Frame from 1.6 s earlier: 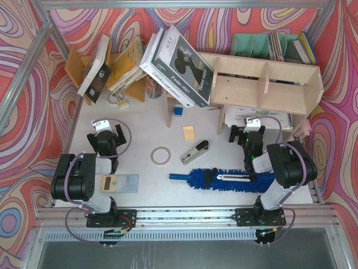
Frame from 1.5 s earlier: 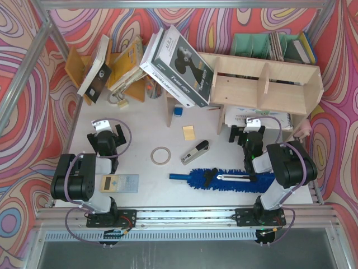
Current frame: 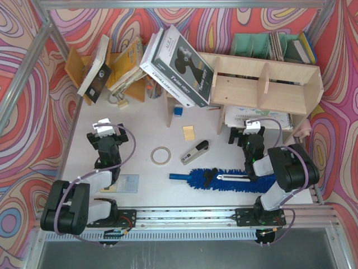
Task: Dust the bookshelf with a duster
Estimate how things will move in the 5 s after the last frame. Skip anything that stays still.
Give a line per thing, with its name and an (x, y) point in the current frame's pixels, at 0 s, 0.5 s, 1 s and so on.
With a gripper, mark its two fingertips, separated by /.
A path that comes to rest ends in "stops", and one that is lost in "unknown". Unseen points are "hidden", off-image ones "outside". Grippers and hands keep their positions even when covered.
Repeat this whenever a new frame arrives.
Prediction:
robot's left gripper: (99, 133)/(118, 128) (98, 135)/(117, 128) (105, 130)/(122, 122) (102, 134)/(116, 120) (103, 139)/(120, 126) (108, 143)/(128, 134) (108, 145)/(129, 139) stops
robot's right gripper: (233, 130)/(251, 129) (229, 134)/(248, 132) (225, 137)/(244, 134) (224, 134)/(241, 134) (202, 148)/(219, 147) (197, 166)/(213, 168) (204, 173)/(213, 176) (201, 173)/(208, 175) (204, 174)/(209, 175) (206, 173)/(209, 174) (208, 172)/(210, 173)

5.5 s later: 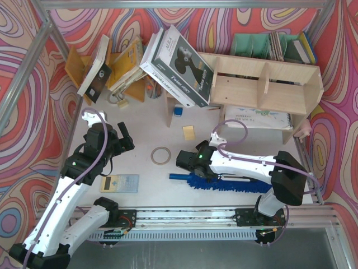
black T-shaped clip: (211, 174) hidden hidden hidden hidden (209, 158) stops
robot's right gripper: (212, 169)/(213, 170) (215, 158)/(216, 159) (212, 153)/(213, 153) (208, 150)/(213, 151) (214, 155)/(219, 159) (225, 165)/(230, 170) (233, 174)/(240, 183) (233, 173)/(239, 182) (234, 175)/(240, 183) (236, 175)/(239, 180) (235, 174)/(238, 177)

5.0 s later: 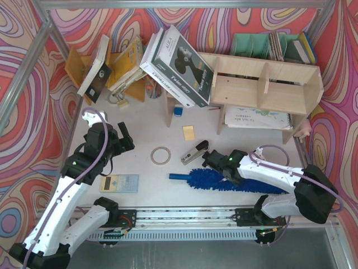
black and white utility knife: (238, 175) (238, 175) (238, 174) hidden hidden hidden (229, 161) stops
robot's right gripper: (235, 174)/(238, 177) (235, 173)/(238, 176) (233, 172)/(236, 176) (229, 170)/(233, 173) (231, 169)/(233, 171) (231, 162)/(233, 164) (225, 156)/(227, 157) (222, 155)/(226, 159) (222, 151)/(229, 161) (227, 161)/(236, 177) (231, 170)/(239, 189)

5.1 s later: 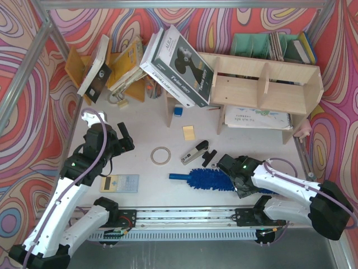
blue fluffy duster: (232, 180) (232, 179) (235, 175) (238, 171) (241, 167) (243, 165) (243, 164) (243, 163) (243, 162) (237, 158) (235, 148)
robot's left gripper: (110, 146)/(130, 139) (110, 146)/(131, 139) (124, 146)/(146, 144) (152, 144)/(173, 152) (174, 156)/(190, 170) (179, 164)/(192, 180) (187, 172)/(195, 187) (192, 175)/(197, 184) (194, 182)/(196, 187) (190, 177)/(192, 182) (188, 172)/(191, 177)
robot's right gripper: (231, 171)/(239, 190) (231, 173)/(237, 185) (234, 174)/(234, 176) (237, 169)/(238, 171) (243, 165)/(243, 168) (244, 163)/(245, 165) (244, 162)/(245, 165) (244, 161)/(245, 164) (244, 161)/(245, 163) (245, 153)/(249, 165) (250, 138)/(259, 153)

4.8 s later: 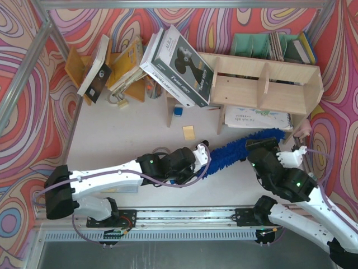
blue fluffy duster: (231, 154) (243, 136) (243, 101) (236, 52) (232, 57) (199, 62) (190, 63) (186, 66) (183, 71) (190, 82) (193, 87)
robot's left gripper: (188, 174)/(191, 179) (191, 166)/(194, 172) (189, 150)/(193, 155) (197, 116)/(203, 119) (191, 120)/(197, 123) (175, 133)/(181, 136) (168, 140)/(174, 142) (161, 141)/(168, 143) (162, 140)/(169, 142) (167, 146)/(174, 148) (176, 153)/(182, 155)
robot's right gripper: (248, 142)/(255, 158) (254, 126)/(268, 139) (273, 113)/(290, 122) (226, 105)/(248, 108) (222, 108)/(246, 106) (222, 123)/(245, 120) (216, 117)/(239, 113) (227, 102)/(253, 98) (233, 113)/(259, 108) (236, 112)/(262, 110) (237, 114)/(263, 113)

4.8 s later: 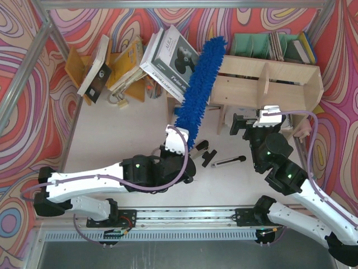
blue fluffy duster: (201, 92) (179, 76) (187, 74) (195, 73) (193, 75) (202, 83) (198, 82) (195, 79) (192, 77) (186, 72) (192, 75)
robot's left gripper: (176, 154)/(182, 156) (163, 141)/(169, 143) (178, 145)/(185, 147) (189, 136)/(196, 136) (188, 131)/(195, 131) (203, 143)/(210, 142) (181, 129)/(187, 128) (190, 132)/(196, 131) (198, 137)/(205, 137) (182, 130)/(188, 129) (197, 140)/(203, 140)
robot's right gripper: (237, 114)/(262, 113) (239, 114)/(265, 114) (240, 114)/(266, 114) (242, 114)/(267, 115) stops

